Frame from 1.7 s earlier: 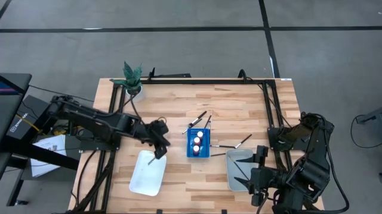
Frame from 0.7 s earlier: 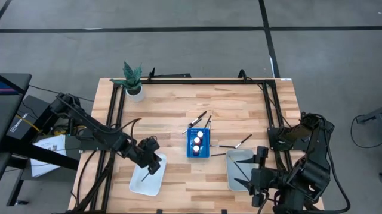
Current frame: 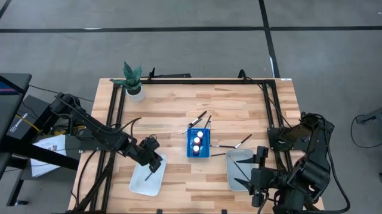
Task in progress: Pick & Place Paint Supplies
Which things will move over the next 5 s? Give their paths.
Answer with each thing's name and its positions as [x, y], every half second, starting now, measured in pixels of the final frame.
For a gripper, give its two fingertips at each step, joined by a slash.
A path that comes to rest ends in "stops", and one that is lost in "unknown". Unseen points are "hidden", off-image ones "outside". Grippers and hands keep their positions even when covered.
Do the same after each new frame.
slim dark paintbrush: [152, 172] [159, 175] [163, 175] stops
robot's left gripper: [161, 158]/[162, 160] [163, 155]/[164, 156] [161, 154]/[162, 154] [165, 150]/[165, 151] [177, 112]/[179, 116] [191, 95]/[194, 99] [184, 90]/[186, 94] [177, 103]/[178, 108] [177, 106]/[178, 110] [177, 108]/[178, 112] [178, 110]/[178, 114]
robot's right gripper: [234, 178]/[236, 162] [235, 179]/[236, 163] [235, 179]/[236, 163] [235, 179]/[237, 163] [232, 169]/[235, 154] [237, 163]/[238, 147] [237, 105]/[244, 93] [230, 97]/[238, 89] [227, 110]/[226, 101] [220, 113]/[216, 105] [214, 112]/[212, 107]

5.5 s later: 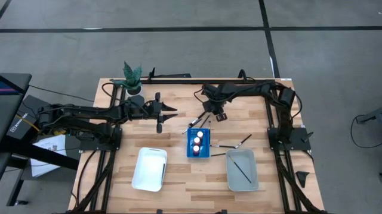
thick black paintbrush: [198, 119] [198, 119] [198, 119] [198, 119] [197, 117] [196, 107] [195, 96] stops
thin black paintbrush: [192, 126] [192, 126] [192, 126] [192, 126] [191, 123] [186, 108] [180, 93] stops
thin black paintbrush: [206, 120] [204, 120] [204, 120] [204, 120] [204, 120] [206, 122] [208, 124] [213, 133] [219, 141] [223, 148] [223, 148]
small silver-tipped paintbrush: [210, 131] [210, 131] [210, 131] [210, 131] [210, 131] [210, 133] [211, 134] [211, 136] stops
robot's right gripper: [213, 112]/[212, 108] [211, 114]/[210, 110] [210, 111]/[209, 107] [210, 113]/[209, 109] [211, 113]/[210, 110] [213, 115]/[213, 115] [220, 124]/[220, 123] [218, 124]/[218, 124] [233, 138]/[233, 138] [240, 151]/[240, 151] [233, 145]/[233, 145]

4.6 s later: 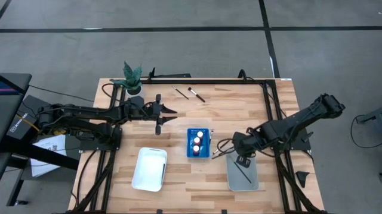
black paintbrush with silver ferrule: [223, 147] hidden hidden hidden hidden hidden hidden hidden hidden hidden [234, 144]
robot's right gripper: [240, 151]/[240, 151] [230, 143]/[230, 143] [220, 148]/[220, 143] [216, 154]/[216, 149] [216, 156]/[215, 151] [214, 156]/[213, 152] [215, 157]/[214, 153] [214, 157]/[214, 153] [213, 155]/[213, 154] [215, 152]/[215, 152] [216, 144]/[216, 144]

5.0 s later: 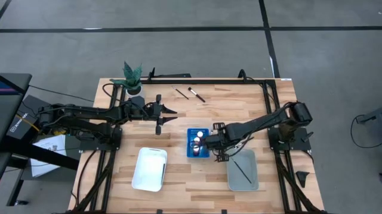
black paintbrush with silver ferrule: [234, 144] [237, 151] [240, 157] [242, 163] [244, 169] [246, 172] [243, 169] [240, 167] stops
robot's right gripper: [216, 143]/[216, 143] [224, 132]/[224, 132] [225, 146]/[225, 146] [228, 156]/[228, 156] [234, 160]/[234, 160] [235, 160]/[235, 160] [235, 158]/[236, 158] [231, 142]/[234, 140] [228, 109]/[231, 107] [207, 91]/[209, 89] [192, 83]/[196, 80]

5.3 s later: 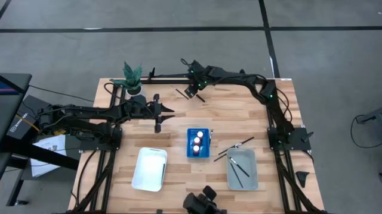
robot's left gripper: [175, 112]/[175, 116] [175, 112]/[175, 116] [175, 112]/[175, 115] [175, 112]/[175, 116] [175, 112]/[175, 116] [175, 112]/[175, 116] [175, 106]/[177, 110] [186, 96]/[188, 99] [203, 75]/[205, 78] [193, 83]/[195, 85] [192, 81]/[192, 81]
robot's right gripper: [190, 89]/[194, 85] [190, 81]/[193, 78] [202, 91]/[204, 89] [204, 98]/[206, 95] [206, 98]/[208, 95] [191, 91]/[193, 88] [199, 110]/[201, 105] [214, 116]/[217, 112] [218, 122]/[221, 118] stops

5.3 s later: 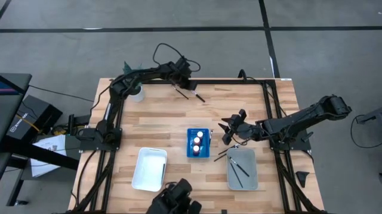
thick black paintbrush: [197, 95] [196, 94] [196, 94] [196, 94] [196, 94] [196, 94] [193, 99] [191, 103] [191, 104] stops
thin black paintbrush: [180, 93] [180, 93] [180, 93] [180, 93] [180, 93] [180, 93] [176, 96] [174, 98] stops
robot's left gripper: [192, 89]/[192, 89] [188, 91]/[188, 91] [199, 86]/[199, 86] [190, 95]/[190, 95] [196, 85]/[196, 85] [195, 88]/[195, 88] [186, 95]/[186, 95] [183, 103]/[183, 103] [182, 94]/[182, 94] [183, 100]/[183, 106] [181, 103]/[181, 109]

